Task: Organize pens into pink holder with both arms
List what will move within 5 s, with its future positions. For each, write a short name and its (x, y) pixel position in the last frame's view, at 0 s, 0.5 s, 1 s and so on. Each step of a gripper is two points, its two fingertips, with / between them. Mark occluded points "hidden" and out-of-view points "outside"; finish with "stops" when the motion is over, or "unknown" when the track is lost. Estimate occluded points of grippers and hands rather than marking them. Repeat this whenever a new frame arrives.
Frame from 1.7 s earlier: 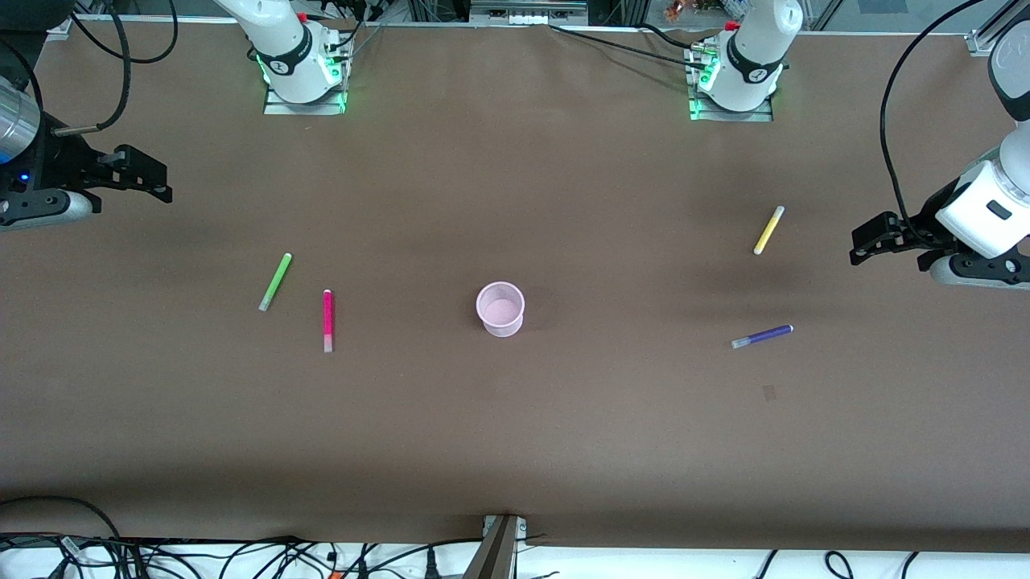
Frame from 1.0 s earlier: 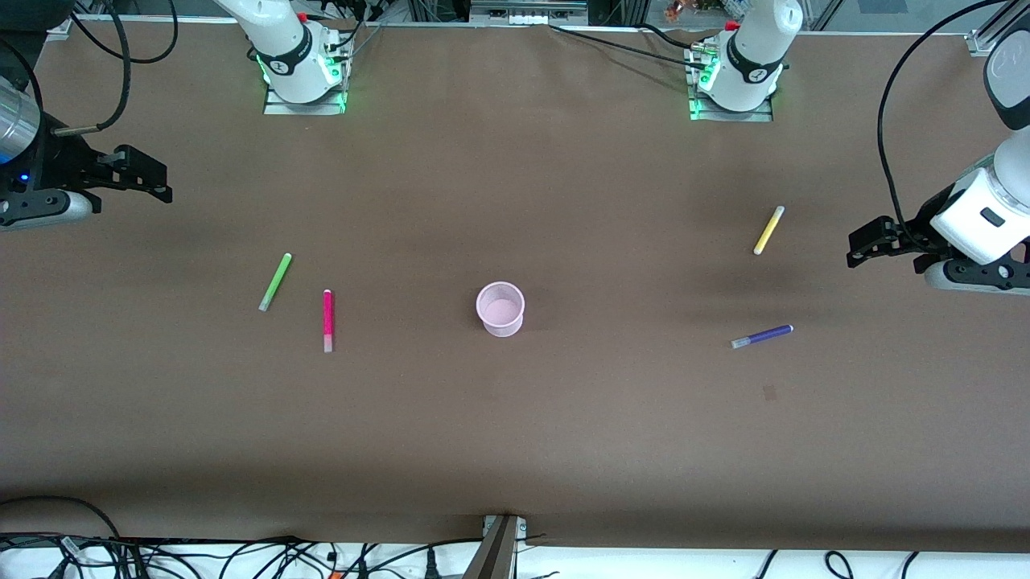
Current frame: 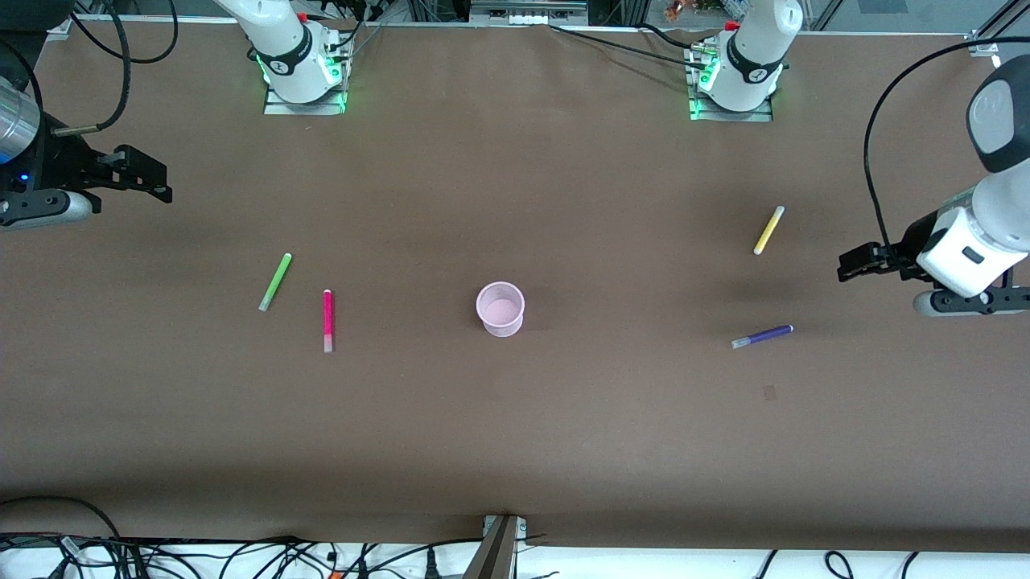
purple pen: (763, 336) (763, 336) (763, 336) (763, 336) (763, 337) (763, 337) (763, 339) (763, 344) (763, 354) (713, 333) (638, 303)
robot's left gripper: (841, 276)/(898, 273) (829, 315)/(871, 288) (810, 344)/(827, 303) (794, 357)/(793, 314) (780, 364)/(776, 323) (775, 363)/(770, 327) (772, 358)/(769, 332) (770, 356)/(767, 337) (775, 361)/(774, 353) (732, 340)/(732, 331) (621, 294)/(622, 285)
robot's right gripper: (103, 207)/(168, 198) (103, 207)/(168, 198) (103, 207)/(168, 198) (103, 207)/(168, 198) (103, 207)/(167, 198) (104, 207)/(168, 198) (110, 211)/(173, 202) (135, 227)/(196, 217) (159, 242)/(217, 232) (234, 279)/(283, 272) (307, 302)/(348, 298)

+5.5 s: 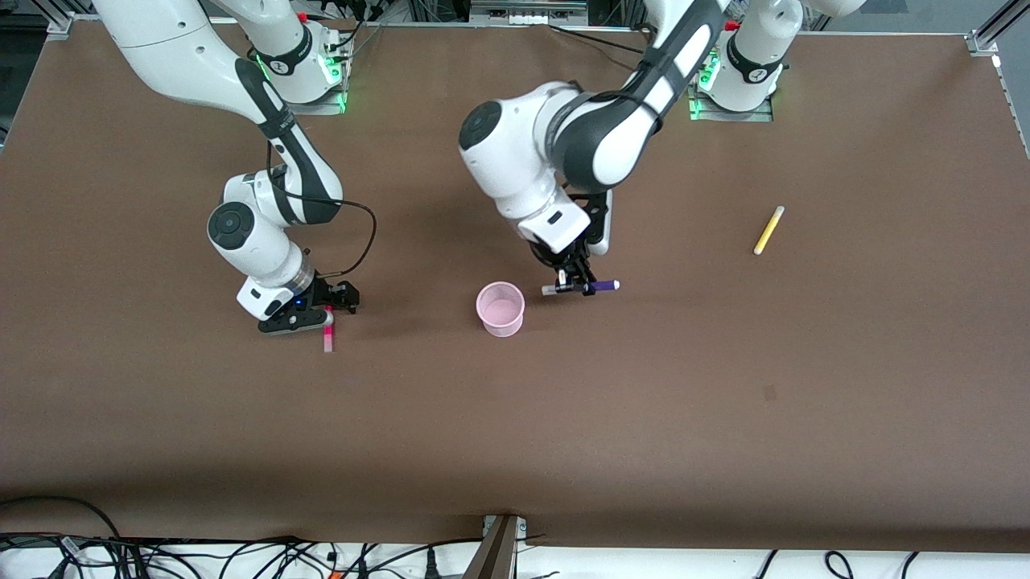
purple pen: (581, 288) (559, 291) (537, 295) (516, 302) (504, 314) stops
pink pen: (328, 320) (328, 320) (328, 320) (328, 320) (328, 320) (328, 321) (335, 319) (378, 293) (420, 272) (455, 277) (490, 282)
robot's left gripper: (587, 293)/(588, 285) (560, 309)/(561, 302) (533, 300)/(536, 294) (525, 303)/(529, 297) (515, 308)/(531, 288) (522, 321)/(546, 286) (585, 332)/(618, 289) (697, 317)/(745, 284) (794, 299)/(853, 289) (851, 279)/(907, 283) (838, 262)/(894, 272)
robot's right gripper: (313, 316)/(351, 311) (309, 301)/(341, 297) (310, 297)/(338, 294) (315, 299)/(338, 297) (319, 300)/(335, 298) (323, 300)/(331, 299) (323, 301)/(330, 300) (355, 276)/(363, 278) (432, 239)/(439, 244) (487, 238)/(492, 244) (521, 256)/(527, 262)

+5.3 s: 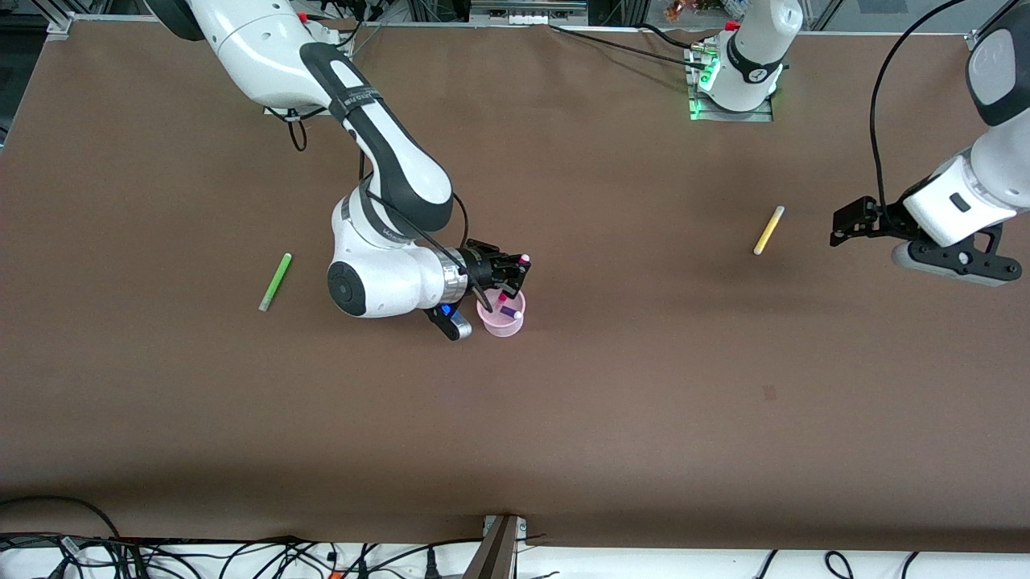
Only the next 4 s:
robot's left gripper: (834, 241)/(893, 254) (827, 237)/(886, 245) (841, 240)/(901, 245) stops
robot's right gripper: (520, 261)/(526, 267) (516, 272)/(522, 277) (513, 272)/(522, 280) (506, 268)/(526, 285) (469, 276)/(506, 299) (315, 301)/(357, 315) (193, 246)/(246, 248) (151, 201)/(210, 197) unknown

